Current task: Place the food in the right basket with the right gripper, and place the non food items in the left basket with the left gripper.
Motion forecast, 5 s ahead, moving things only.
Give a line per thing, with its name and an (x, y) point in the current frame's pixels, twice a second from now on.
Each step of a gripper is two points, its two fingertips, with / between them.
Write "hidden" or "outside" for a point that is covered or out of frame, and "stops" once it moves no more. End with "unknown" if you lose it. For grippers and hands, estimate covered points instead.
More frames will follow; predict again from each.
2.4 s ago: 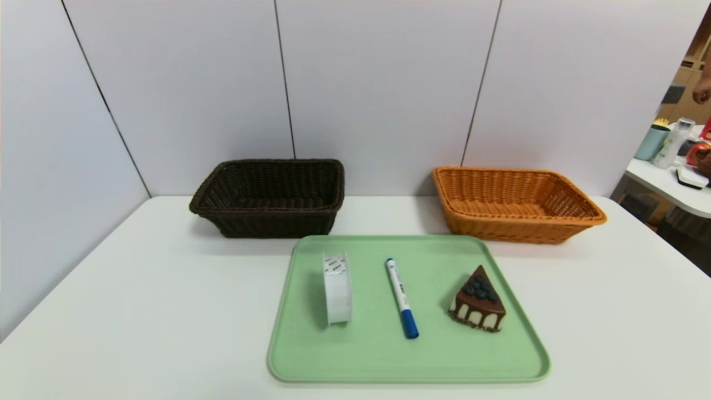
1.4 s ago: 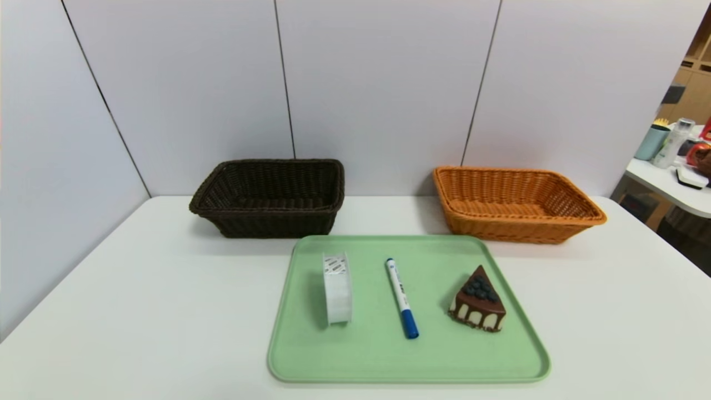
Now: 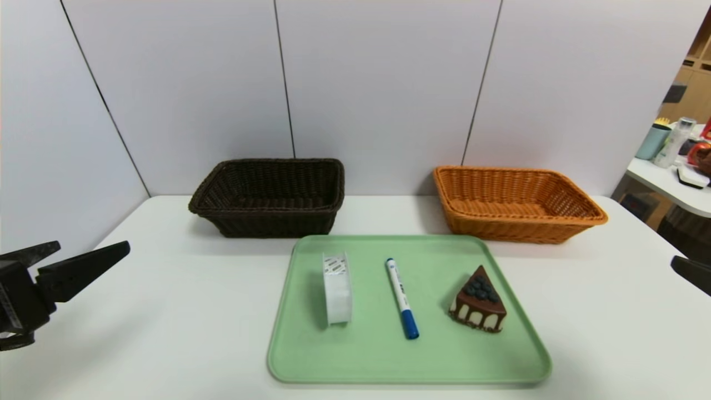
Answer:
left gripper: (129, 247)/(59, 244) (182, 271)/(119, 262) (219, 292)/(159, 276) (229, 304)/(170, 282) (235, 307)/(176, 285) (232, 310)/(172, 287) (229, 312)/(169, 289) stops
right gripper: (671, 262)/(710, 250) (603, 273)/(653, 259) (550, 279)/(607, 266) (514, 274)/(574, 268) (477, 275)/(536, 271) (463, 279)/(524, 276) (448, 284)/(511, 281) (446, 285)/(509, 283) (444, 289)/(506, 288) (455, 293)/(500, 292) (461, 293)/(499, 293)

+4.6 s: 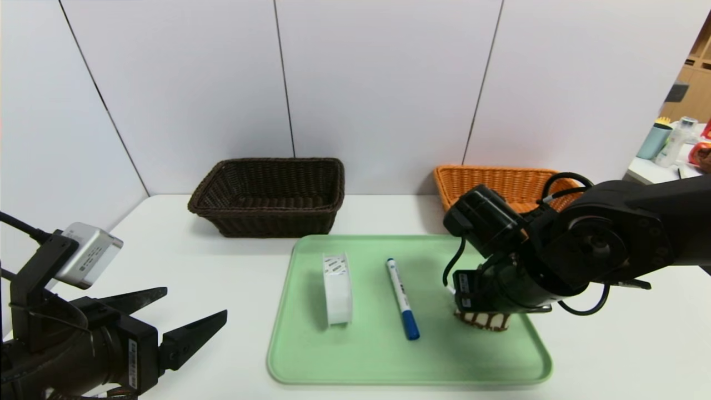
chocolate cake slice: (480, 299) (481, 298) (486, 279) (499, 241) (522, 182) (533, 143) (528, 138) (514, 169) (506, 186) (503, 192) (505, 196)
left gripper: (227, 316)/(167, 291) (227, 316)/(167, 291) (227, 315)/(167, 291) (227, 314)/(167, 290) (225, 315)/(165, 290) (224, 318)/(164, 293) (223, 323)/(164, 297) (223, 330)/(164, 303) (222, 333)/(163, 307) stops
right gripper: (458, 293)/(499, 293) (461, 292)/(499, 292) (466, 273)/(505, 273) (476, 236)/(519, 235) (500, 181)/(542, 179) (511, 145)/(552, 141) (507, 137)/(545, 136) (495, 166)/(530, 166) (488, 182)/(522, 182) (486, 189)/(519, 189) (484, 189)/(523, 189)

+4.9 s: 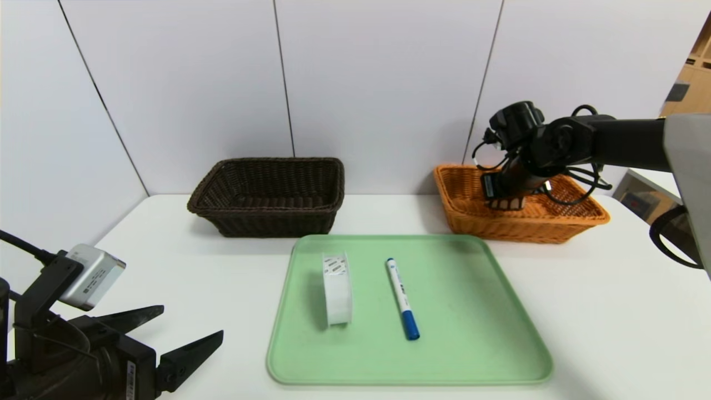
chocolate cake slice: (504, 193) (505, 204) stops
left gripper: (222, 336)/(163, 309) (222, 336)/(163, 309) (222, 335)/(163, 309) (221, 335)/(162, 308) (219, 339)/(159, 311) (216, 345)/(157, 317) (216, 347)/(157, 318) (235, 329)/(177, 300) (269, 317)/(209, 292) (304, 307)/(244, 287) (340, 298)/(278, 282)
right gripper: (485, 189)/(521, 189) (481, 190)/(527, 189) (483, 178)/(532, 176) (503, 155)/(554, 152) (535, 176)/(594, 171) (547, 218)/(614, 208) (535, 246)/(602, 231) (529, 259)/(594, 241) (526, 266)/(591, 247) (525, 271)/(589, 252) (523, 277)/(587, 257)

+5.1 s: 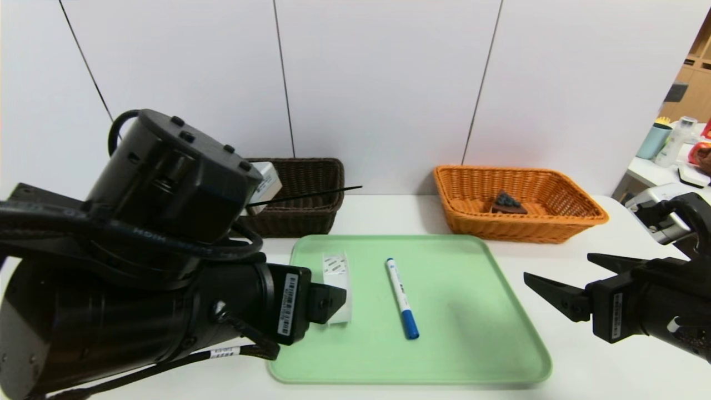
white tape roll: (337, 289) (337, 289) (337, 289) (337, 289) (337, 289) (336, 286) (333, 279) (330, 271) (314, 221) (290, 152) (287, 150)
left gripper: (345, 296)/(283, 280) (374, 282)/(304, 274) (379, 283)/(308, 279) (375, 279)/(307, 276) (372, 279)/(307, 276) (366, 278)/(308, 276) (356, 272)/(311, 270) (347, 266)/(314, 265) (327, 218)/(300, 217) (303, 149)/(277, 149) (298, 147)/(275, 147)
right gripper: (523, 277)/(587, 257) (526, 281)/(589, 260) (529, 284)/(593, 263) (534, 286)/(598, 265) (539, 289)/(602, 268) stops

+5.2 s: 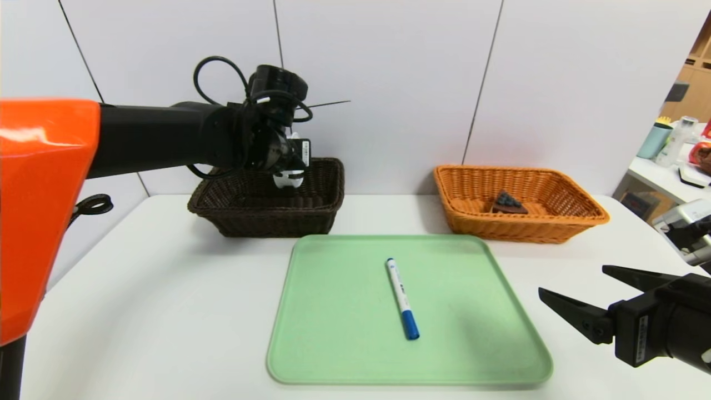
white tape roll: (289, 160) (287, 182) (288, 190) (291, 192) (291, 192) (291, 192) hidden hidden hidden hidden hidden
left gripper: (300, 158)/(278, 158) (299, 179)/(276, 179) (300, 187)/(276, 187) (313, 184)/(268, 184) (316, 164)/(266, 163) (337, 164)/(281, 159) (368, 199)/(302, 192) (394, 235)/(323, 229) (420, 266)/(344, 262) (440, 276)/(359, 275) (438, 299)/(362, 297)

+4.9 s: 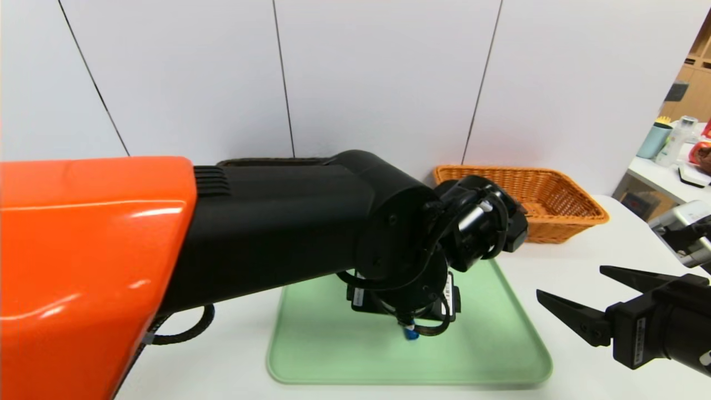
white marker with blue cap: (401, 298) (401, 298) (401, 298) (401, 298) (401, 298) (400, 298) (391, 299) (388, 288) (378, 232) (351, 179) (328, 151)
left gripper: (440, 300)/(362, 298) (433, 298)/(361, 295) (428, 292)/(360, 290) (423, 292)/(365, 290) (418, 293)/(371, 291) (408, 293)/(380, 292) (396, 293)/(385, 293) (394, 282)/(383, 282) (383, 226)/(372, 226) (357, 174)/(346, 174) (333, 146)/(323, 146)

